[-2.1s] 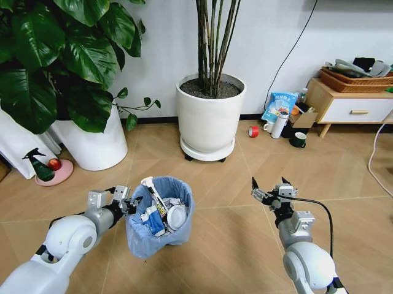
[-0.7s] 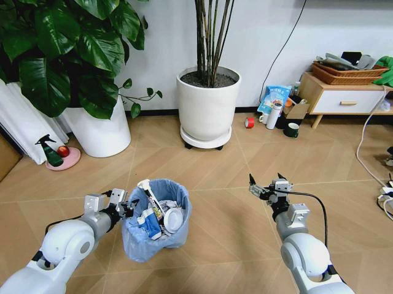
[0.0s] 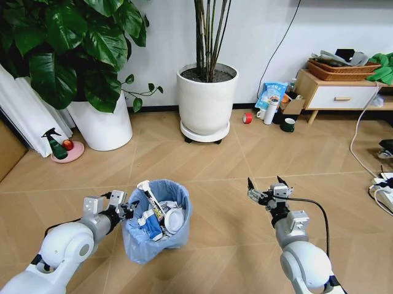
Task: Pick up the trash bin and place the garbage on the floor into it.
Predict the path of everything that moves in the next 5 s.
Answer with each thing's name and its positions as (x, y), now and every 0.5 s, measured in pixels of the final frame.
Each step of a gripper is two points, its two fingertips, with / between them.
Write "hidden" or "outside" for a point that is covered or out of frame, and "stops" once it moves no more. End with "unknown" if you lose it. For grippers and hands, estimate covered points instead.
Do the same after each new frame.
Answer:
blue-lined trash bin: (157, 220) (155, 221) (156, 221) (157, 222) (157, 222) (157, 224) (157, 226) (158, 228) (158, 230) stops
robot's left gripper: (137, 202)/(138, 202) (135, 203)/(135, 203) (137, 207)/(137, 207) (137, 204)/(137, 204) (138, 205)/(138, 205) (138, 208)/(138, 208) (138, 210)/(138, 210) (138, 211)/(138, 211) (137, 212)/(137, 212) stops
robot's right gripper: (275, 177)/(250, 179) (272, 180)/(247, 183) (270, 182)/(245, 186) (270, 185)/(245, 189) (269, 186)/(245, 190) (270, 186)/(245, 190) (270, 188)/(245, 193) (270, 189)/(246, 193) (271, 190)/(246, 195) stops

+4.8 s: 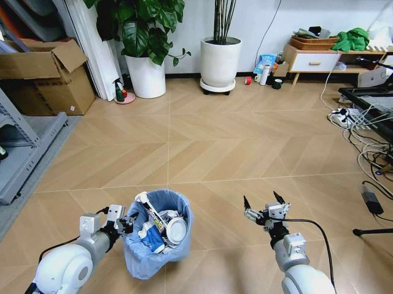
blue-lined trash bin: (158, 233) (156, 229) (155, 231) (140, 226) (128, 228) (125, 225) stops
robot's left gripper: (137, 214)/(137, 214) (135, 211)/(135, 211) (134, 212)/(135, 212) (121, 211)/(121, 211) (101, 221)/(101, 221) (100, 219)/(100, 219) (100, 216)/(108, 214) (84, 213)/(106, 205) (75, 192)/(105, 189) (77, 197)/(109, 194) (88, 186)/(118, 185)
robot's right gripper: (271, 192)/(246, 197) (274, 191)/(249, 195) (274, 192)/(248, 196) (275, 192)/(248, 196) (274, 192)/(248, 196) (275, 192)/(249, 196) (274, 192)/(249, 196) (278, 189)/(252, 192) (285, 192)/(258, 193) (299, 196)/(267, 195) (330, 190)/(294, 185)

